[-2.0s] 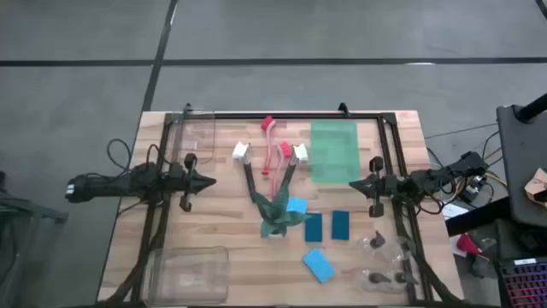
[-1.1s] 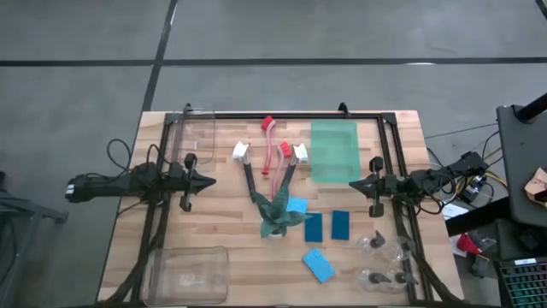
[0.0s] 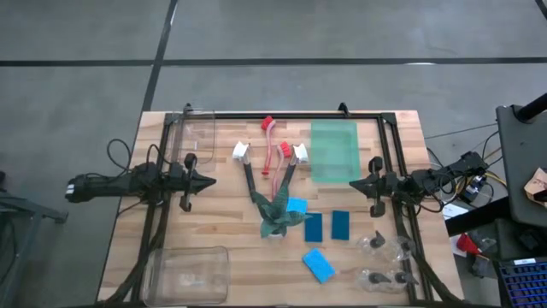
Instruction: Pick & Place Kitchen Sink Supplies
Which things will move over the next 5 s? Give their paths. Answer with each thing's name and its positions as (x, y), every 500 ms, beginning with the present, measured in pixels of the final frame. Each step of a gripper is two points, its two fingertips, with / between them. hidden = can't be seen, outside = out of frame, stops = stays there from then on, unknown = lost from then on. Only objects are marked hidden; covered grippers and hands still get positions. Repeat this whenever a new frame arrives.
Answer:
robot's right gripper: (349, 183)/(349, 183) (357, 172)/(357, 172) (351, 177)/(349, 169) (343, 188)/(347, 180) (355, 213)/(366, 205) (365, 244)/(378, 235) (370, 246)/(385, 238) (375, 248)/(389, 240) (375, 244)/(389, 237) (377, 242)/(387, 238) (380, 241)/(384, 239)

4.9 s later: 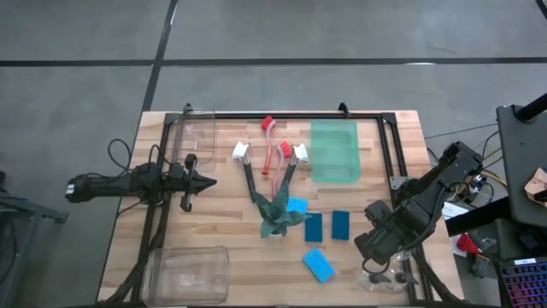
clear soap dispenser with black pump: hidden (367, 239) (348, 206) (340, 163) (335, 138) (331, 132) (328, 131) stops
robot's right gripper: (380, 241)/(384, 239) (376, 233)/(381, 231) (365, 197)/(369, 195) (360, 148)/(363, 147) (351, 123)/(353, 122) (342, 112)/(343, 112) (341, 114)/(343, 113) (338, 116)/(340, 116) (333, 114)/(338, 113) (330, 107)/(336, 105) (333, 107)/(338, 104)

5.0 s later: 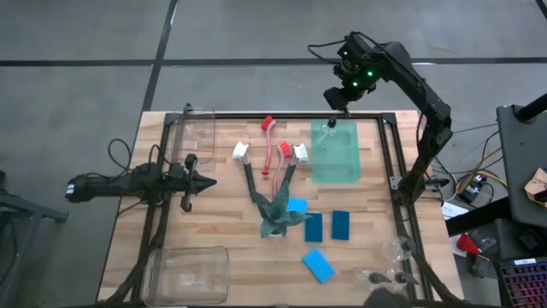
robot's right gripper: (333, 107)/(338, 104) (338, 140)/(341, 135) (350, 214)/(351, 208) (383, 267)/(384, 257) (391, 288)/(393, 272) (386, 291)/(388, 276) (382, 290)/(385, 274) (383, 288)/(385, 273) (381, 283)/(382, 278) (380, 280)/(380, 278) (379, 279)/(379, 277)

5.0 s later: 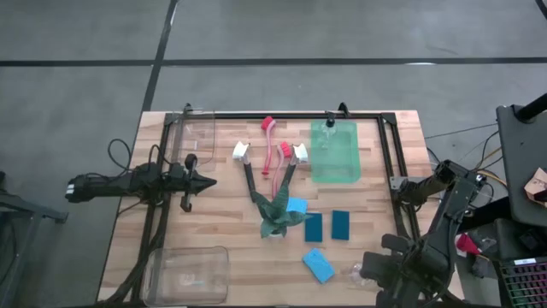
clear soap dispenser with black pump: (362, 274) (360, 274) (353, 250) (344, 219) (338, 181) (337, 150) (340, 138) (344, 137) stops
robot's right gripper: (379, 279)/(379, 277) (380, 274)/(380, 273) (376, 256)/(376, 254) (365, 218)/(365, 217) (355, 176)/(356, 175) (353, 143)/(354, 143) (353, 130)/(354, 129) (355, 132)/(356, 131) (356, 126)/(357, 125) (357, 124)/(359, 123) (359, 130)/(367, 127)

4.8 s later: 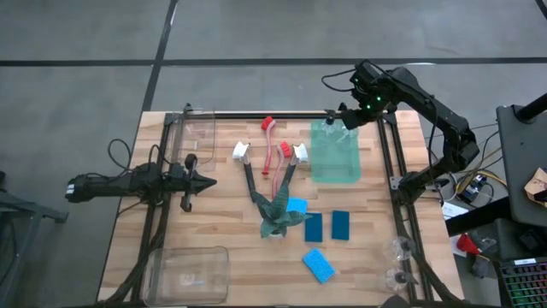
robot's right gripper: (356, 126)/(362, 123) (360, 136)/(369, 133) (356, 155)/(364, 152) (365, 198)/(372, 192) (386, 234)/(396, 229) (400, 253)/(411, 248) (408, 256)/(419, 252) (406, 251)/(417, 247) (410, 254)/(419, 251) (406, 250)/(418, 246) (405, 248)/(415, 244)

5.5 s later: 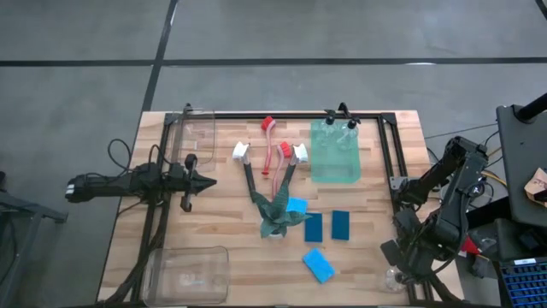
round clear soap dispenser: hidden (391, 247) (363, 225) (348, 190) (344, 151) (344, 148) (346, 152) stops
robot's right gripper: (408, 248)/(413, 246) (405, 244)/(410, 242) (383, 220)/(387, 218) (366, 184)/(370, 181) (360, 144)/(364, 142) (353, 139)/(357, 137) (356, 143)/(360, 141) (357, 145)/(361, 143) (352, 146)/(358, 142) (351, 146)/(360, 139) (354, 160)/(363, 154)

